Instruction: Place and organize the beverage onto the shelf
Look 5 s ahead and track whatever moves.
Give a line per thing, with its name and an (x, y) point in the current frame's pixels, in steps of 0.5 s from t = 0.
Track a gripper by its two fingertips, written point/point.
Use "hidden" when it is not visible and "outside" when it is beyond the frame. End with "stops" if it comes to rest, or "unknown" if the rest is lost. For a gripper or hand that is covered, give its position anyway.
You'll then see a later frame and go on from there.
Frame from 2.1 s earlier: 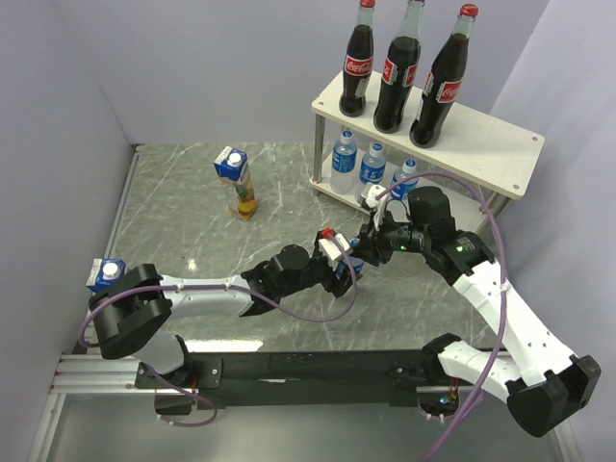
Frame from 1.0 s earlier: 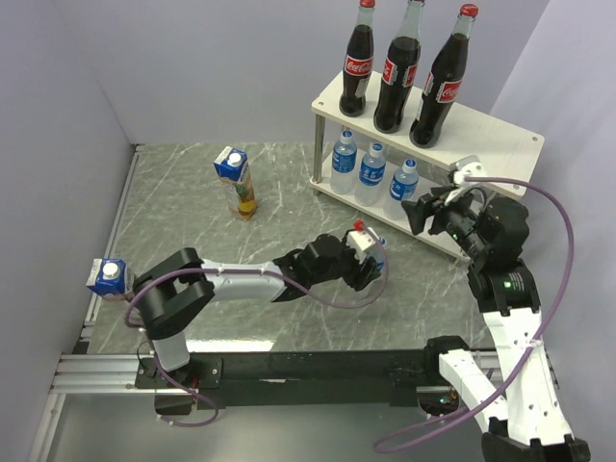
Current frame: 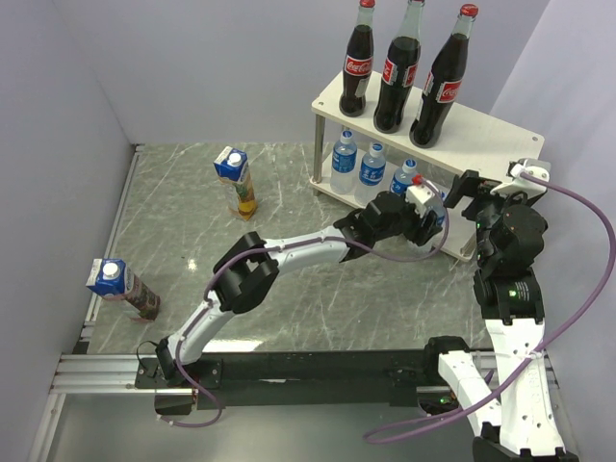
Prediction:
water bottle with blue label: (433, 218) (434, 214) (436, 209) stops
robot's left gripper: (427, 213)/(440, 228) (431, 198)/(445, 212) (431, 193)/(445, 207) (431, 192)/(446, 207) (435, 181)/(454, 201) (427, 179)/(451, 204) (409, 192)/(432, 223) (367, 202)/(393, 231) (289, 191)/(321, 208) (214, 162)/(248, 161) (215, 154)/(246, 158)
robot's right gripper: (459, 175)/(502, 184) (460, 174)/(502, 184) (459, 174)/(501, 184) (459, 174)/(500, 183) (458, 174)/(499, 182) (456, 172)/(498, 180) (426, 191)/(465, 179) (392, 230)/(417, 201) (355, 261)/(366, 228) (341, 283)/(347, 250) (342, 279)/(348, 246)

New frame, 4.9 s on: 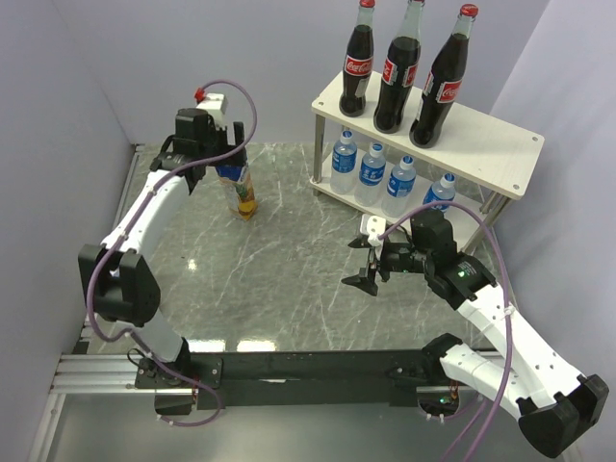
pineapple juice carton: (238, 184) (238, 184) (248, 198) (294, 246) (314, 252) (324, 255) (332, 256) (335, 257) (345, 258) (382, 217) (428, 189)
robot's left gripper: (213, 150)/(245, 153) (223, 160)/(246, 167) (237, 171)/(254, 183) (299, 224)/(307, 243) (315, 223)/(322, 244) (321, 221)/(328, 244) (332, 220)/(337, 244) (335, 219)/(339, 244) (307, 155)/(323, 204) (272, 183)/(298, 219) (248, 221)/(275, 251)
robot's right gripper: (342, 279)/(348, 246) (342, 278)/(349, 245) (342, 278)/(349, 245) (333, 279)/(342, 246) (327, 281)/(334, 246) (325, 278)/(330, 243) (323, 281)/(325, 247) (324, 278)/(325, 253) (335, 277)/(338, 256) (365, 237)/(376, 216) (405, 205)/(427, 184)

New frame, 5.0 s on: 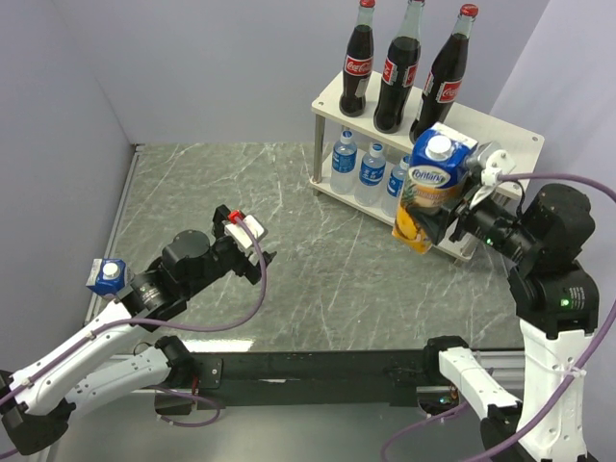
pineapple juice carton: (431, 188) (470, 144) (508, 111) (512, 95) (510, 93) (505, 95) (501, 97) (495, 98) (490, 101) (488, 104) (486, 105)
robot's right gripper: (407, 202)/(429, 181) (443, 158)/(470, 145) (478, 123)/(506, 113) (485, 107)/(510, 96) (484, 107)/(507, 94) (482, 109)/(503, 96) (476, 110)/(497, 97) (471, 111)/(491, 97) (468, 116)/(488, 102) (465, 119)/(484, 105) (462, 121)/(479, 105)

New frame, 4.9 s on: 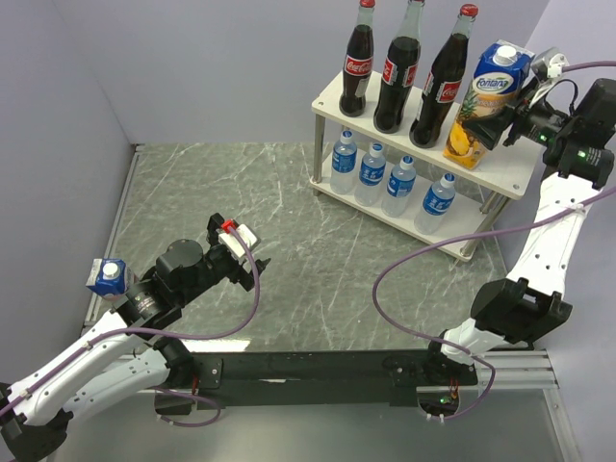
robot's left gripper: (243, 228)/(269, 258) (242, 228)/(269, 258) (243, 228)/(269, 258) (243, 229)/(269, 258) (243, 229)/(269, 258) (243, 229)/(269, 258) (243, 228)/(269, 258) (242, 227)/(270, 256) (220, 217)/(255, 234) (170, 224)/(208, 211) (117, 242)/(155, 216)
robot's right gripper: (462, 121)/(480, 105) (460, 125)/(480, 104) (460, 124)/(483, 101) (470, 122)/(493, 99) (471, 124)/(495, 99) (478, 126)/(504, 101) (484, 129)/(513, 103) (489, 135)/(521, 110) (446, 207)/(475, 183) (350, 269)/(352, 263) (343, 290)/(347, 265)

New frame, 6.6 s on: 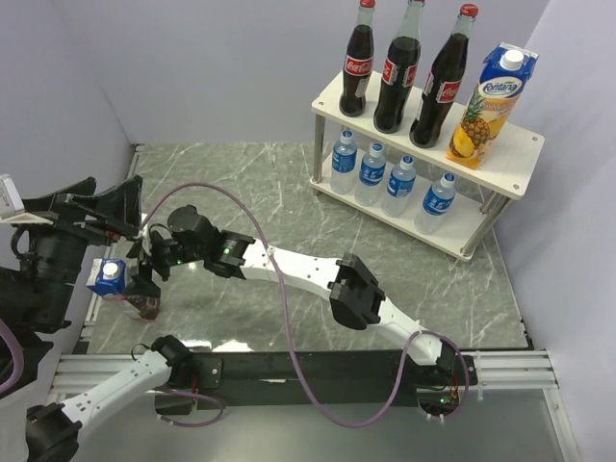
dark red juice carton: (124, 290) (149, 282) (174, 274) (198, 266) (242, 261) (296, 259) (313, 261) (310, 260) (295, 254) (287, 250) (287, 250)
robot's left gripper: (96, 176)/(140, 173) (101, 182)/(144, 180) (105, 186)/(147, 183) (127, 184)/(171, 186) (172, 197)/(213, 205) (231, 231)/(261, 248) (264, 257)/(287, 279) (289, 269)/(312, 292) (278, 262)/(306, 276) (269, 247)/(297, 231) (263, 262)/(289, 243)
robot's right gripper: (123, 295)/(127, 261) (113, 299)/(119, 264) (107, 288)/(112, 269) (158, 265)/(163, 247) (248, 240)/(257, 224) (290, 247)/(304, 232) (309, 249)/(324, 235) (309, 255)/(328, 232) (318, 251)/(336, 228) (333, 243)/(352, 221) (336, 245)/(354, 222)

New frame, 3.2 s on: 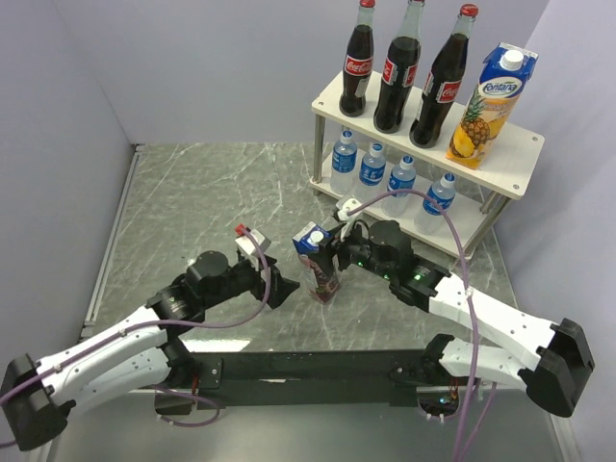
dark red juice carton: (318, 263) (303, 257) (289, 251) (287, 250) (287, 250) (287, 250) (287, 250) (287, 251) (288, 256) (286, 269) (288, 270)
robot's left gripper: (276, 262)/(298, 283) (290, 265)/(314, 287) (266, 258)/(296, 259) (267, 251)/(293, 231) (270, 259)/(296, 240) (280, 267)/(304, 249) (280, 267)/(304, 251) (281, 267)/(304, 252) (279, 265)/(303, 259) (273, 272)/(295, 276) (273, 276)/(292, 286)
robot's right gripper: (308, 252)/(327, 233) (309, 257)/(327, 234) (326, 242)/(346, 221) (334, 245)/(352, 222) (338, 244)/(355, 222) (340, 243)/(358, 220) (342, 242)/(360, 219) (343, 241)/(361, 219) (348, 238)/(367, 216) (356, 235)/(374, 214) (343, 254)/(353, 235)

